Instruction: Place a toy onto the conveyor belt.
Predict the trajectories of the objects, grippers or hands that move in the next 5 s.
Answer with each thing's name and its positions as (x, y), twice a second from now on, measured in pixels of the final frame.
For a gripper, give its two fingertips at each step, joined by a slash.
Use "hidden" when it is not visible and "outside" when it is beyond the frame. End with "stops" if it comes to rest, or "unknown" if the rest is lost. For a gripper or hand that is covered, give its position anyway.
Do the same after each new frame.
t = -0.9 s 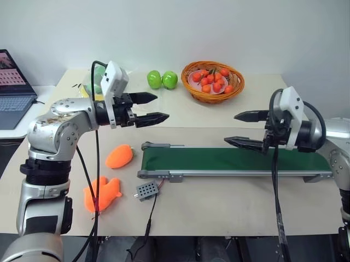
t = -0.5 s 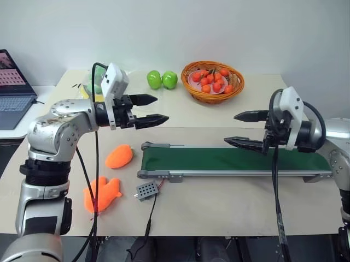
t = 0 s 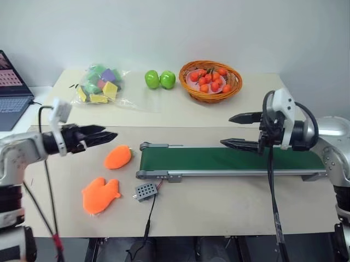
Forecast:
orange plush fish toy: (101, 195) (101, 195) (101, 194) (106, 189) (107, 181) (136, 125) (149, 123) (155, 138) (161, 151) (184, 154) (213, 155)
left gripper: (106, 128)/(118, 134) (74, 168)/(76, 180) (76, 186)/(76, 202) (100, 187)/(98, 201) (101, 184)/(99, 190) (130, 132)/(128, 136) (143, 128)/(141, 132) (149, 138)/(147, 144) (155, 147)/(151, 155) (153, 145)/(154, 165) (152, 139)/(155, 163)
right gripper: (229, 120)/(220, 141) (225, 122)/(217, 143) (220, 123)/(214, 144) (221, 122)/(216, 144) (225, 119)/(218, 141) (224, 118)/(216, 140) (224, 118)/(216, 140) (225, 119)/(217, 140) stops

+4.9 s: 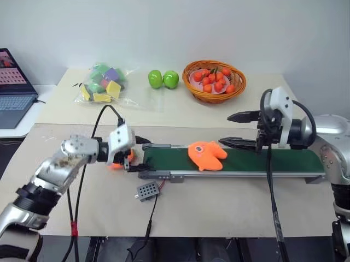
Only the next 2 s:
orange plush fish toy: (207, 155) (238, 155) (270, 156) (301, 156) (323, 157)
left gripper: (151, 142)/(153, 168) (154, 123)/(161, 144) (157, 109)/(168, 128) (161, 104)/(172, 123) (161, 102)/(173, 121)
right gripper: (227, 119)/(218, 140) (231, 113)/(222, 134) (233, 108)/(224, 129) stops

